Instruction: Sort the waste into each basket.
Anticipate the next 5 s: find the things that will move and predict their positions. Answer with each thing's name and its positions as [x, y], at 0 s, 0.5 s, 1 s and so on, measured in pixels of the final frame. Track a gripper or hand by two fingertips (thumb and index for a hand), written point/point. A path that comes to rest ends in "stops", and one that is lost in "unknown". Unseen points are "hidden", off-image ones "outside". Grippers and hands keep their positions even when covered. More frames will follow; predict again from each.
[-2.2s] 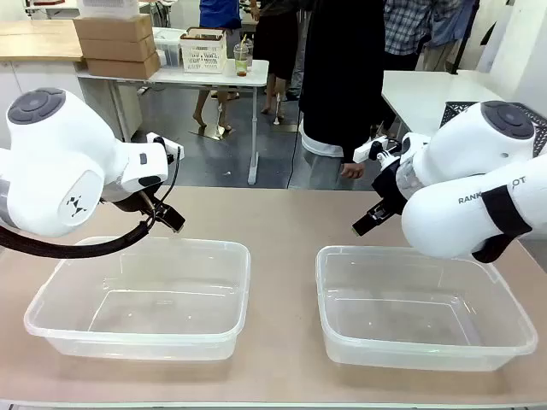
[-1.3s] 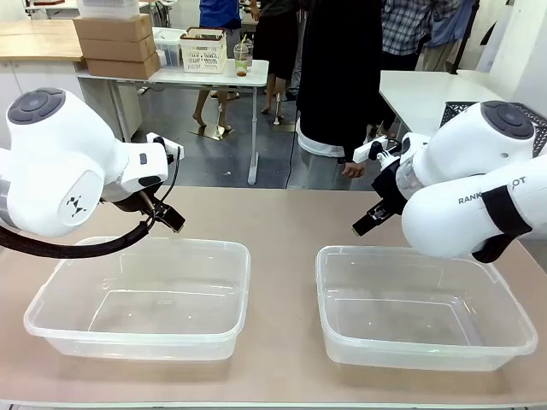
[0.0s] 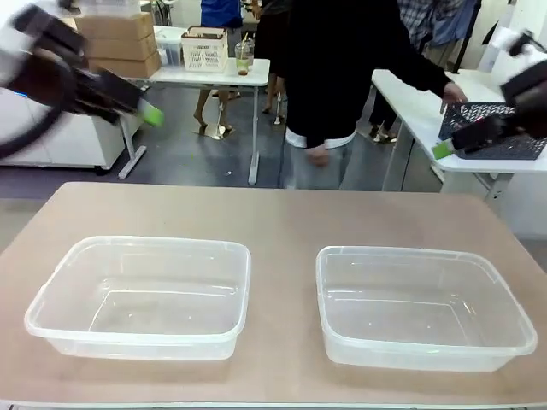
dark gray perforated basket: [494, 132] [475, 146] [447, 184] [437, 205] stops
crushed red can: hidden [484, 147] [458, 195] [439, 220] [439, 221] [437, 217] [431, 197] [450, 194] [444, 196] [447, 198] [448, 202]
crushed red can: hidden [456, 142] [430, 172] [417, 188] [419, 190] hidden [420, 199] [426, 207] [422, 206] [424, 204] hidden
plastic bottle with blue cap: hidden hidden [444, 206] [445, 208] [446, 210] [446, 211] [447, 215] [451, 218] stops
hand on the left: [325, 161]/[321, 167] [261, 170]/[258, 177] [249, 178]/[246, 184] [270, 180]/[265, 187] [302, 183]/[296, 190] outside outside [434, 195]/[430, 206] [433, 208]/[426, 217] [432, 198]/[422, 204] [428, 192]/[417, 197]
hand on the right: [444, 102]/[459, 106] [444, 118]/[455, 117] [444, 152]/[457, 150] [445, 165]/[461, 168] [444, 173]/[461, 178] [444, 217]/[458, 218] [447, 196]/[462, 207] [445, 192]/[460, 189] [453, 195]/[468, 203] [449, 187]/[463, 195] outside
robot's left gripper: [154, 120]/[119, 119] outside outside [33, 91]/[16, 126] outside [28, 214]/outside [62, 209]/[15, 213] [64, 215]/[14, 217] [79, 254]/[29, 255] [85, 284]/[57, 285] [79, 275]/[55, 275]
robot's right gripper: [463, 151]/[436, 153] outside [545, 161]/[545, 129] [431, 173]/[427, 150] [311, 280]/[285, 290] [293, 288]/[264, 292] [260, 254]/[219, 246] [268, 271]/[223, 266] [276, 290]/[229, 283] [253, 295]/[238, 293] [252, 301]/[251, 301]

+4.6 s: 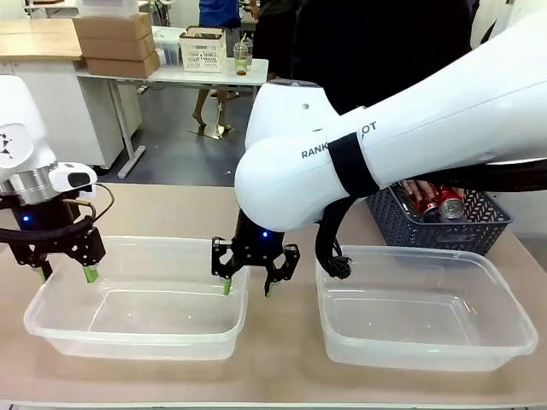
clear plastic bin: [139, 297] [139, 297] [139, 291] [144, 277] [171, 241] [193, 230] [254, 215] [287, 211] stops
crushed red can: [447, 198] [448, 203] [445, 194] [439, 188] [421, 197] [420, 195] [418, 192] [416, 188] [415, 181] hidden hidden
crushed red can: [424, 203] hidden hidden hidden hidden hidden hidden hidden [419, 197] [420, 193] [429, 182]
hand on the left: [432, 196]/[421, 202] [427, 191]/[416, 196] [431, 187]/[421, 197] [431, 184]/[421, 198] [430, 188]/[420, 200] [436, 185]/[427, 193] [434, 183]/[424, 195] [430, 176]/[420, 191] [402, 160]/[393, 170] [368, 140]/[363, 149] outside
hand on the right: [449, 185]/[462, 194] outside outside [440, 176]/[450, 180] [433, 182]/[443, 198] [428, 179]/[443, 195] [432, 170]/[447, 186] [437, 174]/[449, 188] [434, 189]/[445, 202] [425, 180]/[442, 198] [420, 163]/[437, 169]
robot's left gripper: [86, 282]/[56, 282] [76, 275]/[57, 276] [71, 279]/[67, 279] [67, 260]/[64, 260] [103, 207]/[100, 207] [105, 213]/[102, 213] [175, 193]/[172, 194] [197, 203]/[194, 203] stops
robot's right gripper: [248, 296]/[245, 296] [253, 301]/[248, 300] [247, 298]/[245, 298] [258, 279]/[256, 279] [298, 246]/[295, 246] [298, 244]/[296, 244] [361, 198]/[359, 198] [374, 214]/[372, 214] [378, 209]/[376, 209] stops

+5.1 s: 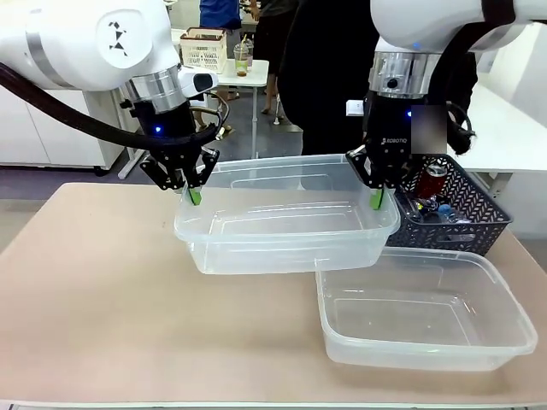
clear plastic bin: [287, 214] [287, 214] [287, 214] [287, 214] [287, 214] [287, 214] [287, 214] [287, 214] [287, 214] [282, 202] [277, 190]
crushed red can: hidden [283, 141] [274, 215] [230, 234] [219, 238] [219, 239] [220, 239] [220, 239] [220, 239] [219, 225] [217, 210]
crushed red can: [432, 180] [430, 181] [428, 173] hidden [290, 153] [265, 203] [258, 217] [257, 218] [256, 219] [253, 206] [250, 194]
crushed black can: [426, 206] [426, 206] [427, 206] [429, 204] [428, 203] hidden hidden hidden [296, 214] [290, 202] [284, 191]
crushed silver-white can: hidden hidden hidden hidden hidden [425, 145] [423, 144] [420, 143] [417, 142] [383, 160] [349, 178]
hand on the left: outside [293, 131]/[268, 146] [296, 172]/[284, 191] [353, 120]/[356, 136] [304, 130]/[291, 151] [347, 122]/[345, 140] [339, 129]/[337, 143] [311, 142]/[304, 153] [283, 155]/[271, 162] [260, 148]/[255, 164] [237, 142]/[240, 166]
hand on the right: [419, 160]/[436, 162] [423, 176]/[429, 191] [427, 156]/[430, 172] [422, 121]/[424, 130] [419, 171]/[431, 188] [424, 144]/[436, 159] [424, 133]/[431, 148] [423, 134]/[425, 148] [422, 134]/[418, 148] [391, 136]/[380, 155] [359, 137]/[343, 163]
robot's left gripper: [197, 202]/[194, 202] [197, 202]/[194, 202] [197, 202]/[194, 202] [197, 202]/[194, 202] [197, 202]/[194, 202] [197, 202]/[194, 202] [197, 202]/[194, 202] [197, 202]/[194, 202] [197, 202]/[194, 202] [197, 202]/[194, 202] [194, 161]/[191, 161]
robot's right gripper: [378, 209]/[376, 209] [378, 209]/[376, 209] [378, 209]/[376, 209] [378, 209]/[376, 209] [378, 209]/[376, 209] [378, 209]/[376, 209] [378, 209]/[376, 209] [378, 209]/[376, 209] [378, 209]/[376, 209] [378, 209]/[376, 209] [351, 180]/[349, 180]

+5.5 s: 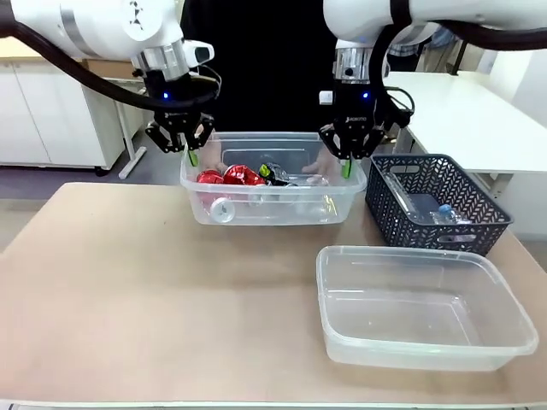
clear plastic bin: [273, 179] [271, 177] [273, 177] [275, 178] [270, 180] [268, 180] [261, 180] [242, 169] [168, 166] [100, 192] [77, 205]
crushed red can: [215, 196] [214, 194] [217, 195] [221, 194] [219, 195] [217, 196] [211, 195] [198, 176] [150, 163] [115, 187] [103, 199]
crushed red can: [246, 182] [244, 180] [248, 180] [251, 181] [247, 182] [245, 183] [239, 182] [227, 169] [174, 157] [122, 175] [104, 185]
crushed black can: [279, 180] [277, 179] [280, 178] [282, 179] [279, 181] [276, 182] [270, 182] [258, 172] hidden [97, 217] [97, 217]
crushed silver-white can: [315, 196] [314, 195] [317, 194] [318, 194] [314, 195] [311, 196] [306, 196] [286, 186] hidden hidden hidden
hand on the left: [214, 135]/[224, 168] [212, 133]/[222, 166] [214, 133]/[227, 167] [217, 133]/[233, 167] [214, 134]/[234, 167] [214, 134]/[233, 168] [207, 134]/[228, 167] [179, 129]/[195, 156] [140, 121]/[150, 142] [127, 154]/[122, 167] outside
hand on the right: [327, 138]/[305, 170] [326, 137]/[303, 168] [329, 137]/[306, 167] [328, 133]/[307, 169] [323, 134]/[305, 170] [321, 135]/[303, 170] [315, 136]/[297, 170] [305, 132]/[297, 171] [261, 130]/[260, 174] outside outside
robot's left gripper: [194, 163]/[191, 163] [194, 162]/[191, 162] [209, 158]/[175, 161] [213, 137]/[171, 141] [206, 131]/[162, 140] [207, 133]/[165, 143] [205, 133]/[162, 143] [193, 144]/[135, 144] [206, 151]/[149, 151] [321, 261]/[266, 268] [325, 257]/[271, 265]
robot's right gripper: [347, 177]/[346, 177] [348, 176]/[346, 176] [360, 170]/[342, 169] [377, 156]/[352, 148] [370, 159]/[334, 140] [370, 161]/[334, 142] [372, 160]/[336, 141] [491, 167]/[449, 145] [507, 178]/[460, 163] outside/[524, 268] outside/[519, 276]

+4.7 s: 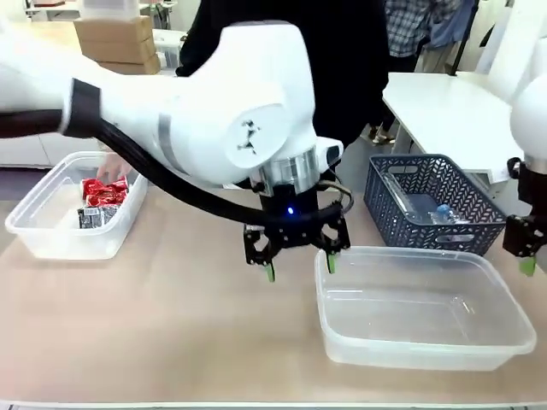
clear plastic bin: [424, 308] [424, 308] [424, 308] [424, 308] [424, 308] [425, 309] [430, 310] [434, 302] [396, 260] [285, 216] [283, 220]
crumpled clear plastic bottle: [439, 222] [439, 222] [439, 222] [439, 222] [436, 219] [425, 207] [426, 211] [422, 202] hidden [426, 214] [426, 214]
plastic bottle with blue cap: [457, 223] [457, 223] [457, 223] [457, 223] [457, 223] [456, 222] [450, 219] [441, 215] hidden [437, 216] [442, 213]
hand on the left: [125, 172]/[112, 180] outside outside outside [450, 206]/[441, 214] [469, 174]/[464, 190] [450, 208]/[443, 214] [445, 178]/[435, 186] [446, 186]/[438, 195] [427, 195]/[421, 203] [424, 203]/[419, 211]
hand on the right: outside outside outside outside [429, 179]/[456, 204] [440, 189]/[449, 209] [439, 186]/[455, 208] [439, 179]/[449, 197] [428, 168]/[443, 183] [432, 196]/[440, 207] [434, 200]/[444, 199]
robot's left gripper: [333, 273]/[278, 279] [337, 267]/[284, 275] [353, 286]/[303, 292] [357, 293]/[308, 297] [339, 302]/[322, 303] [331, 306]/[329, 306] [327, 305]/[324, 306] [328, 302]/[325, 302] [268, 258]/[264, 258] [175, 213]/[171, 213] [178, 218]/[174, 218]
robot's right gripper: outside/[531, 275] [544, 278]/[501, 295] outside/[533, 331] outside/[504, 337] [524, 327]/[478, 323] [492, 306]/[484, 305] [500, 314]/[497, 313] [520, 310]/[517, 310] [480, 244]/[478, 244] [386, 221]/[384, 220] [377, 228]/[375, 227]

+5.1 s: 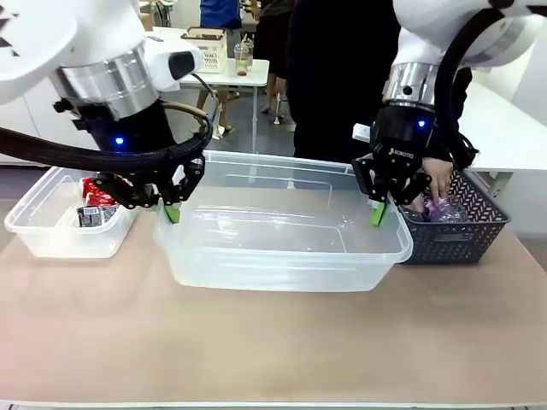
crumpled clear plastic bottle: [426, 214] [430, 212] [432, 210] [409, 179] [335, 133] [303, 176] [323, 237] [330, 243] [332, 244] stops
plastic bottle with blue cap: [443, 213] [438, 213] [430, 211] [428, 210] [429, 211] [427, 189] [376, 126] [301, 122] [306, 202] [315, 228] [315, 228]
large clear plastic bottle: hidden hidden hidden [404, 202] [404, 202] [404, 202] [404, 202] [404, 202] [381, 165] [328, 119] [281, 139]
hand on the left: [424, 205]/[419, 213] [440, 207]/[437, 217] [444, 202]/[447, 216] outside [345, 127]/[330, 151] [304, 130]/[288, 145] [302, 89]/[301, 123] [313, 116]/[308, 145] [317, 153]/[308, 181] [309, 106]/[310, 149] [282, 133]/[267, 156]
hand on the right: [434, 201]/[444, 197] [429, 175]/[432, 186] [437, 175]/[440, 190] [448, 207]/[459, 221] outside [428, 171]/[441, 190] [426, 143]/[433, 161] outside [390, 158]/[396, 173] [359, 96]/[363, 117] outside

